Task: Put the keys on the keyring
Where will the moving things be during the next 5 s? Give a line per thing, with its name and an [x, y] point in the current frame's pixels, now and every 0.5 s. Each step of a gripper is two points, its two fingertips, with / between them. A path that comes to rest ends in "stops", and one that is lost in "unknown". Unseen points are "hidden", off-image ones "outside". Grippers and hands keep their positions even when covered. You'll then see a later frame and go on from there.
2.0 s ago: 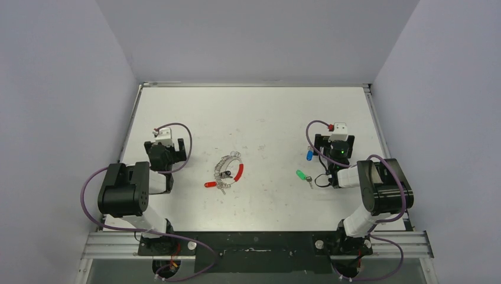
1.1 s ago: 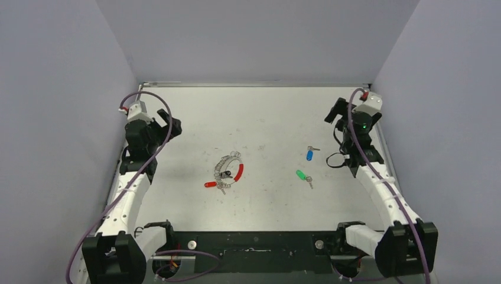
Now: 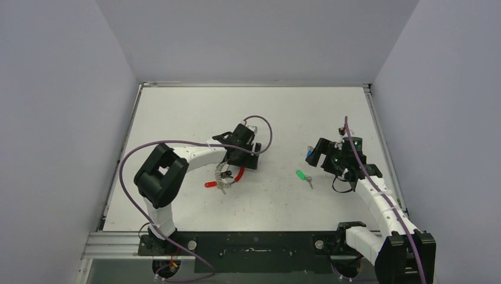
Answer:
large metal keyring with red grip: [229, 171] [254, 181] stops
robot's left gripper: [240, 165]/[256, 168] [259, 185]/[272, 193] [231, 178]/[244, 178] [228, 186]/[240, 183] [233, 170]/[244, 168] [221, 180]/[234, 180] [225, 180]/[236, 180] [252, 180]/[262, 185] [250, 179]/[260, 185] [236, 177]/[247, 182] [236, 179]/[247, 184]
robot's right gripper: [306, 160]/[327, 167] [302, 161]/[322, 167] [276, 175]/[293, 174] [260, 182]/[272, 181] [254, 185]/[268, 182] [260, 175]/[274, 173] [260, 180]/[275, 177] [271, 179]/[284, 179] [269, 179]/[278, 179] [257, 181]/[265, 181] [254, 176]/[262, 176]

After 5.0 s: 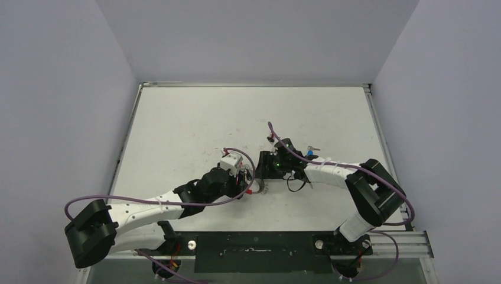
robot's left gripper: [236, 179]/[247, 184] [248, 182]/[256, 189] [254, 185]/[260, 194] [247, 183]/[253, 190] [238, 179]/[245, 185] [237, 177]/[244, 184] [236, 176]/[243, 182] [234, 177]/[240, 184] [238, 178]/[243, 187] [249, 185]/[251, 193] [253, 184]/[255, 192]
robot's right gripper: [254, 176]/[262, 176] [262, 176]/[273, 174] [271, 173]/[283, 157] [274, 187]/[276, 174] [271, 193]/[271, 185] [267, 190]/[266, 183] [265, 188]/[264, 184] [265, 184]/[265, 183] [262, 184]/[262, 183] [256, 190]/[256, 188] [255, 192]/[255, 190]

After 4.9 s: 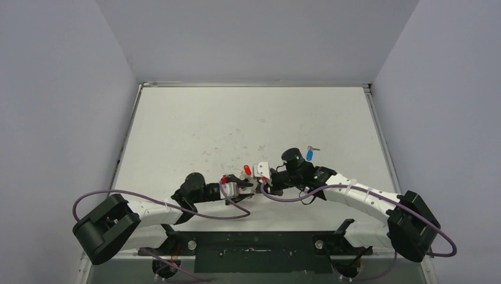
robot's left gripper: [253, 185]/[255, 193] [252, 184]/[253, 191] [252, 185]/[253, 192] [256, 187]/[257, 191] [256, 189]/[256, 191] [253, 186]/[254, 188] [249, 183]/[250, 184] [243, 187]/[244, 188] stops
robot's right gripper: [255, 192]/[255, 190] [255, 192]/[255, 190] [255, 192]/[255, 191] [256, 193]/[256, 191] [256, 193]/[256, 191] [255, 191]/[258, 163] [272, 155]/[292, 143] [290, 157]/[313, 155] [311, 168]/[325, 174] [308, 174]/[316, 178] [303, 174]/[313, 179]

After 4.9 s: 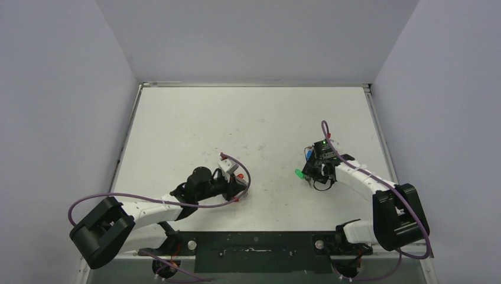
key with green tag: [303, 177] [303, 177] [294, 177] [284, 178] [276, 180] [271, 179] [265, 182] [259, 188] hidden [253, 193] [252, 192]
robot's right gripper: [304, 174]/[313, 179] [298, 173]/[307, 176] [304, 173]/[306, 173] [290, 170]/[292, 170] [276, 173]/[277, 173] [273, 167]/[274, 166] [262, 176]/[263, 175] [252, 185]/[253, 184] stops

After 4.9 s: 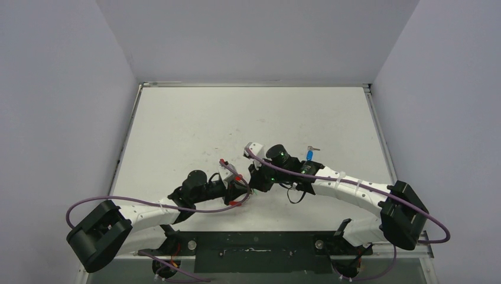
large metal keyring with red grip: [239, 193] [239, 193] [240, 194] [240, 195] [241, 197] [241, 198] [241, 198] [241, 200] [241, 202] stops
robot's left gripper: [248, 188]/[249, 189] [248, 188]/[249, 189] [249, 189]/[249, 190] [248, 190]/[248, 192] [248, 192]/[248, 194] [248, 194]/[249, 195] [248, 194]/[249, 196] [248, 194]/[249, 196] [246, 192]/[248, 199] stops
robot's right gripper: [249, 185]/[250, 184] [251, 184]/[252, 182] [251, 184]/[262, 171] [257, 178]/[272, 158] [252, 202]/[257, 178] [252, 200]/[253, 189] [250, 197]/[251, 192] [249, 196]/[249, 195] [252, 194]/[252, 192] [254, 202]/[254, 200] [252, 201]/[252, 200]

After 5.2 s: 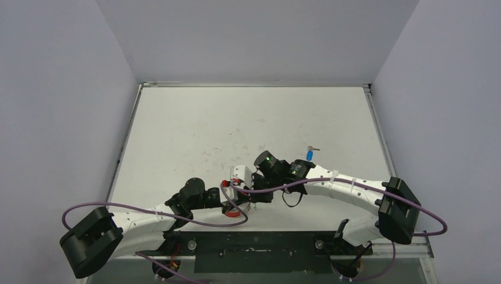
large metal keyring with red grip: [238, 203] [237, 203] [241, 203] [243, 202] [244, 203] stops
robot's left gripper: [250, 197]/[250, 199] [249, 196]/[249, 198] [246, 193]/[246, 195] [246, 192]/[246, 194] stops
robot's right gripper: [252, 201]/[252, 200] [251, 203]/[252, 189] [253, 199]/[253, 188] [250, 197]/[250, 194] [249, 195]/[249, 193] [249, 195]/[250, 184] [246, 195]/[246, 193] [249, 191]/[249, 189] [250, 189]/[250, 187] [249, 193]/[249, 191] [249, 193]/[249, 191]

